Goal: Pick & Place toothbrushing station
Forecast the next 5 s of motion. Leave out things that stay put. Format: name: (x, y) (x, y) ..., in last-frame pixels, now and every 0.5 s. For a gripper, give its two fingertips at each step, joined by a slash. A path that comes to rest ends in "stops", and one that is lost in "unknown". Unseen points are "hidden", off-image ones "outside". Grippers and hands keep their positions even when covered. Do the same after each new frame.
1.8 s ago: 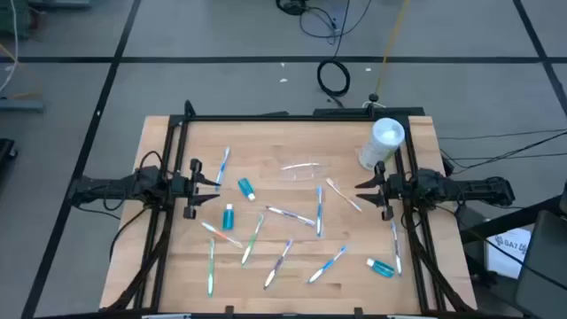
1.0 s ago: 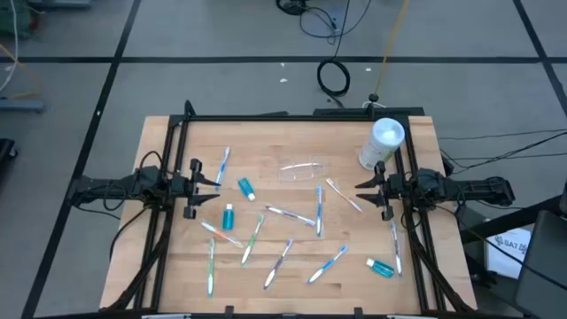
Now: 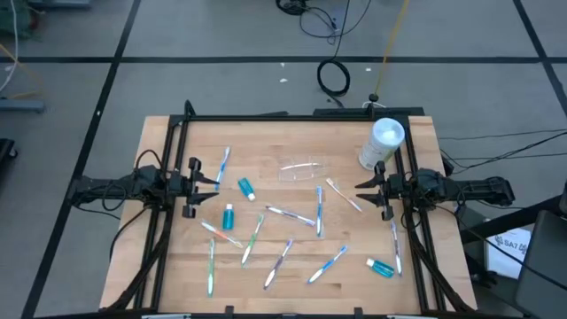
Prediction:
light blue toothbrush: (222, 168) (222, 168) (222, 168) (222, 168) (222, 168) (222, 168) (221, 167) (220, 166) (230, 160) (254, 153) (270, 151)
robot's left gripper: (221, 184)/(219, 194) (220, 184)/(218, 193) (218, 157)/(223, 164) (219, 153)/(224, 158) (220, 151)/(226, 156) (220, 156)/(227, 160) (222, 159)/(228, 163) (224, 159)/(225, 159) (237, 148)/(238, 148) (255, 151)/(255, 152) (280, 148)/(281, 149)
robot's right gripper: (355, 198)/(354, 191) (355, 198)/(354, 191) (356, 194)/(356, 187) (366, 161)/(367, 156) (333, 174)/(334, 167) (312, 173)/(314, 166) (312, 167)/(315, 160) stops

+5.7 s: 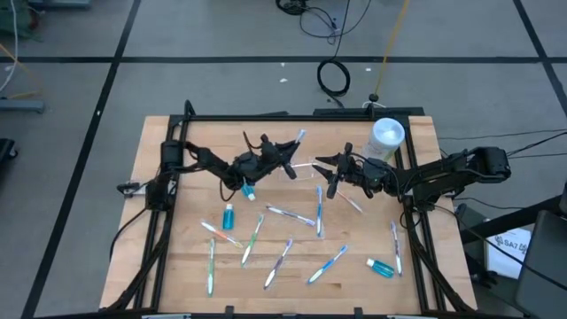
robot's left gripper: (298, 143)/(299, 144) (295, 152)/(296, 153) (287, 151)/(294, 158) (278, 155)/(283, 167) (260, 159)/(265, 172) stops
robot's right gripper: (312, 164)/(315, 158) (313, 165)/(315, 159) (313, 165)/(315, 159) (312, 169)/(315, 163) (312, 194)/(311, 187) (310, 228)/(308, 220) (331, 252)/(329, 245) (360, 262)/(363, 253) (367, 267)/(371, 258) stops

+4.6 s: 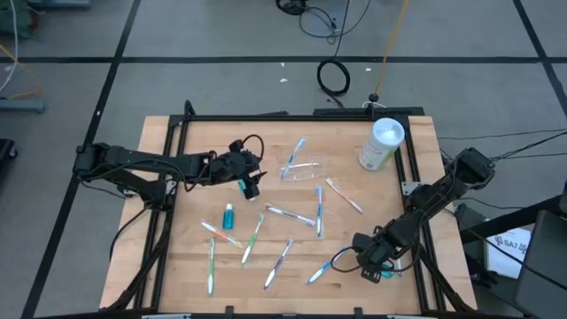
teal mouthwash bottle: (381, 268) (381, 266) (346, 226) (310, 187) (307, 179) (304, 170) (301, 162) stops
robot's right gripper: (369, 268)/(372, 259) (370, 266)/(371, 261) (339, 254)/(339, 249) (298, 182)/(300, 176) (293, 157)/(296, 152) (298, 153)/(302, 150) (296, 155)/(300, 153) (295, 155)/(302, 151) (293, 155)/(301, 150) (295, 178)/(301, 169) (330, 191)/(335, 184)

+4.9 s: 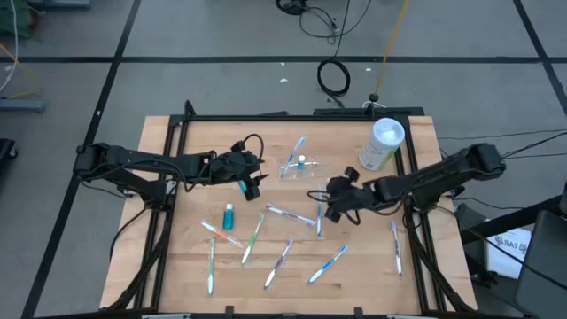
orange toothbrush: (344, 195) (344, 195) (346, 195) (339, 195) (332, 195) (326, 179) (321, 158) (317, 147) (314, 150) (311, 153) (309, 154)
robot's left gripper: (265, 162)/(269, 174) (268, 163)/(272, 176) (268, 163)/(272, 176) (268, 163)/(272, 176) (268, 164)/(272, 176) (269, 163)/(273, 175) (269, 163)/(273, 175) (269, 163)/(273, 176) (269, 163)/(273, 176) (261, 173)/(264, 185) (248, 207)/(248, 220)
robot's right gripper: (324, 194)/(329, 185) (334, 189)/(340, 182) (334, 192)/(338, 186) (336, 190)/(337, 189) (327, 194)/(327, 194) (317, 168)/(317, 168) (316, 139)/(316, 139) (313, 143)/(313, 143) (310, 148)/(314, 143) (304, 165)/(306, 155) (307, 161)/(309, 151)

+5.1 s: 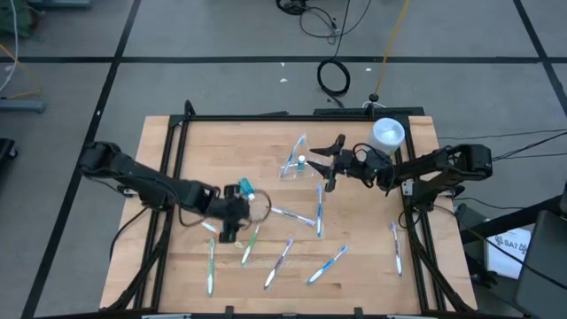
orange toothbrush: (222, 235) (222, 235) (222, 235) (226, 236) (232, 233) (245, 208) (263, 159) (273, 141) (282, 148) (286, 154) (287, 156)
robot's left gripper: (245, 213)/(243, 226) (236, 230)/(231, 242) (235, 235)/(232, 248) (235, 237)/(233, 246) (243, 235)/(243, 236) (264, 202)/(264, 203) (270, 146)/(271, 147) (272, 131)/(273, 132) (284, 140)/(284, 141) (288, 145)/(289, 146) (285, 147)/(287, 150)

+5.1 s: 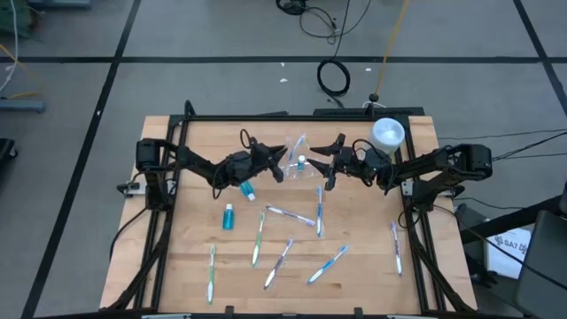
teal mouthwash bottle: (246, 189) (246, 189) (246, 189) (246, 189) hidden hidden hidden hidden (276, 176) (281, 178) (287, 180)
robot's left gripper: (285, 147)/(287, 150) (281, 143)/(288, 150) (265, 146)/(271, 157) (255, 173)/(254, 186) (256, 191)/(250, 203) (255, 194)/(247, 204) (254, 196)/(248, 202) (259, 196)/(256, 201) (278, 184)/(276, 191) (290, 176)/(289, 184) (295, 178)/(294, 186)
robot's right gripper: (307, 158)/(310, 149) (307, 158)/(310, 149) (307, 159)/(309, 150) (307, 159)/(309, 150) (307, 160)/(309, 150) (306, 160)/(309, 151) (306, 160)/(309, 151) (306, 160)/(309, 151) (305, 175)/(305, 164) (300, 189)/(298, 172) (295, 190)/(294, 173)

